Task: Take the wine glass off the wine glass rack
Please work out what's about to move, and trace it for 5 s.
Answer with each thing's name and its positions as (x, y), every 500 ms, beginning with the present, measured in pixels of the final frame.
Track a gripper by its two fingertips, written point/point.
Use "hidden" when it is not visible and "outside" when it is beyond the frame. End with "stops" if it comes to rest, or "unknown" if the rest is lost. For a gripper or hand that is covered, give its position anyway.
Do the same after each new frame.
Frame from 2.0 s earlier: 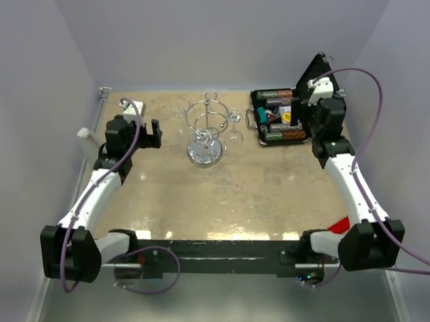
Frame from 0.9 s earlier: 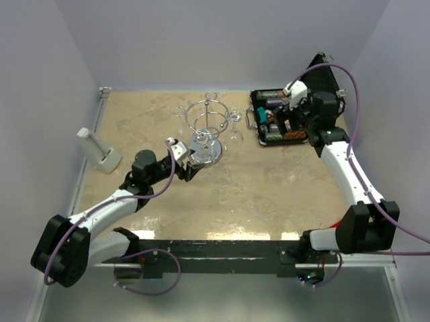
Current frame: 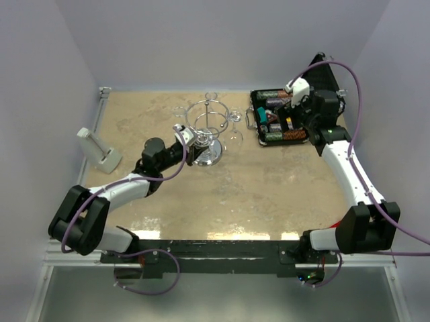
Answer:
clear wine glass: (204, 152) (203, 152) (201, 154) (196, 157) (193, 153) (195, 152) (161, 107) (141, 89) (142, 97) stops
robot's left gripper: (207, 143)/(208, 145) (206, 144)/(208, 146) (205, 146)/(206, 148) (201, 157)/(202, 159) (197, 133)/(198, 135) (200, 147)/(200, 148) (161, 80)/(161, 80) (133, 65)/(133, 64) (132, 79)/(132, 78) (133, 82)/(133, 80) (132, 94)/(130, 79)
robot's right gripper: (278, 118)/(298, 106) (279, 119)/(299, 107) (280, 123)/(300, 111) (281, 125)/(301, 112) (263, 116)/(278, 95) (236, 120)/(243, 95) (198, 124)/(205, 98) (173, 122)/(184, 99) (167, 118)/(175, 101) (164, 105)/(165, 102) (162, 94)/(162, 94)

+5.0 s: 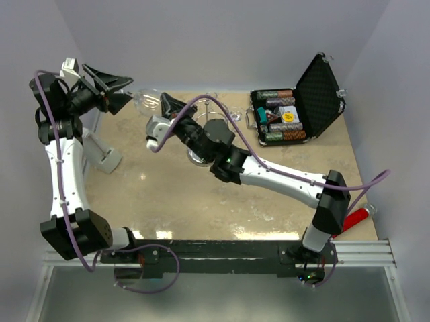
clear wine glass: (142, 101) (160, 68) (279, 43) (285, 107) (290, 140) (298, 143) (294, 147) stops
robot's left gripper: (132, 94)/(130, 79) (126, 106)/(128, 91) (120, 99)/(134, 94) (132, 93)/(148, 93) (131, 92)/(147, 91) (132, 93)/(148, 92) (134, 94)/(149, 93) (134, 95)/(150, 93) (132, 92)/(150, 95) (116, 86)/(139, 93) (115, 89)/(138, 95)
robot's right gripper: (162, 94)/(162, 93) (179, 58)/(180, 57) (291, 30)/(292, 30) (298, 91)/(299, 91) (299, 122)/(299, 122) (303, 130)/(303, 129) (300, 134)/(302, 132) (307, 124)/(315, 116) (255, 119)/(266, 103) (239, 141)/(246, 127) (230, 134)/(238, 124)

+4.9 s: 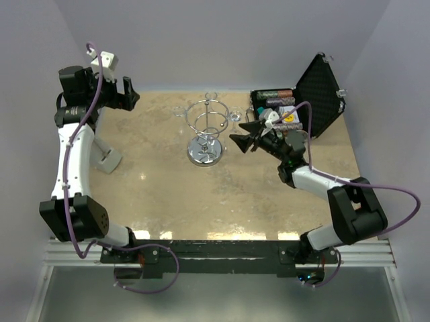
clear wine glass: (233, 135) (233, 135) (234, 134) (235, 134) (238, 133) (242, 133) (252, 129) (247, 135) (247, 134) (247, 132) (235, 108)
robot's left gripper: (115, 89)/(138, 95) (116, 90)/(139, 96) (114, 91)/(138, 96) (115, 90)/(138, 95) (117, 91)/(140, 97) (122, 93)/(143, 100) (192, 90)/(204, 116) (236, 107)/(237, 124) (243, 114)/(242, 124) (241, 116)/(241, 116) (209, 81)/(210, 82)
robot's right gripper: (230, 135)/(238, 125) (227, 127)/(232, 121) (230, 120)/(231, 120) (233, 120)/(233, 120) (236, 120)/(236, 119) (240, 120)/(241, 120) (250, 116)/(251, 116) (244, 128)/(245, 127) (241, 126)/(242, 125) (239, 128)/(243, 121) (274, 105)/(297, 82)

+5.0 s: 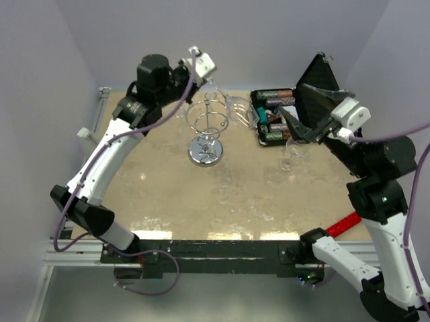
clear wine glass: (234, 107) (234, 105) (233, 109) (231, 105) (229, 103) (236, 108) (241, 107) (265, 102) (283, 136) (283, 158) (282, 171)
robot's left gripper: (206, 79)/(206, 79) (201, 84)/(201, 84) (201, 88)/(201, 88) (198, 86)/(198, 86) (197, 90)/(197, 90) (188, 86)/(198, 94) (188, 85)/(199, 94) (179, 66)/(192, 76) (181, 63)/(193, 73) (180, 66)/(193, 76) (179, 66)/(193, 76)
robot's right gripper: (278, 105)/(300, 83) (265, 116)/(277, 98) (256, 120)/(264, 103) (252, 119)/(259, 104) (245, 102)/(246, 99) (254, 96)/(254, 96) (261, 95)/(261, 94) (286, 85)/(286, 85) (301, 123)/(301, 123) (297, 142)/(297, 142) (296, 160)/(296, 160)

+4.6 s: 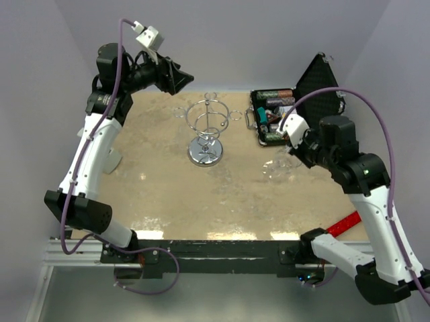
clear wine glass: (282, 164) (282, 172) (282, 180) stops
clear champagne flute: (183, 131) (183, 131) (183, 131) (183, 131) (183, 131) (183, 131) (183, 131) (182, 131) (178, 131) (168, 130) (154, 115)
robot's left gripper: (180, 66)/(193, 76) (180, 67)/(193, 78) (180, 73)/(193, 83) (165, 84)/(182, 98) (158, 132)/(172, 144) (174, 122)/(182, 131) (178, 117)/(183, 123) (186, 116)/(186, 117) (181, 113)/(181, 114) (165, 113)/(166, 114) (149, 86)/(150, 87)
robot's right gripper: (296, 147)/(296, 147) (297, 162)/(297, 161) (292, 170)/(292, 170) (290, 164)/(297, 156) (280, 138)/(296, 120) (267, 90)/(285, 73) (271, 93)/(289, 76) (271, 94)/(289, 77) (270, 95)/(287, 78) (265, 87)/(282, 69) (231, 107)/(244, 83)

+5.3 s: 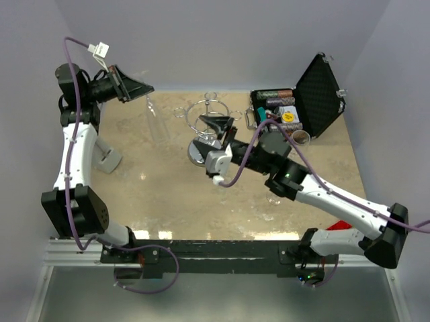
clear champagne flute: (155, 115) (157, 115) (158, 115) (157, 117) (149, 125) (166, 111) (186, 124) (224, 162) (260, 163) (269, 158) (267, 157)
robot's left gripper: (152, 87)/(153, 87) (153, 86)/(153, 85) (153, 88)/(153, 88) (150, 99)/(152, 91) (133, 114)/(144, 113) (116, 92)/(131, 118) (133, 93)/(144, 118) (186, 119)/(189, 142) (188, 120)/(192, 143) (187, 125)/(191, 147) (186, 126)/(191, 149)
robot's right gripper: (194, 140)/(199, 117) (168, 148)/(173, 129) (168, 130)/(170, 125) (169, 111)/(169, 111) (161, 121)/(161, 121) (178, 83)/(178, 83) (201, 128)/(201, 128) (245, 162)/(245, 162) (279, 153)/(279, 152) (276, 143)/(276, 143) (273, 143)/(274, 142)

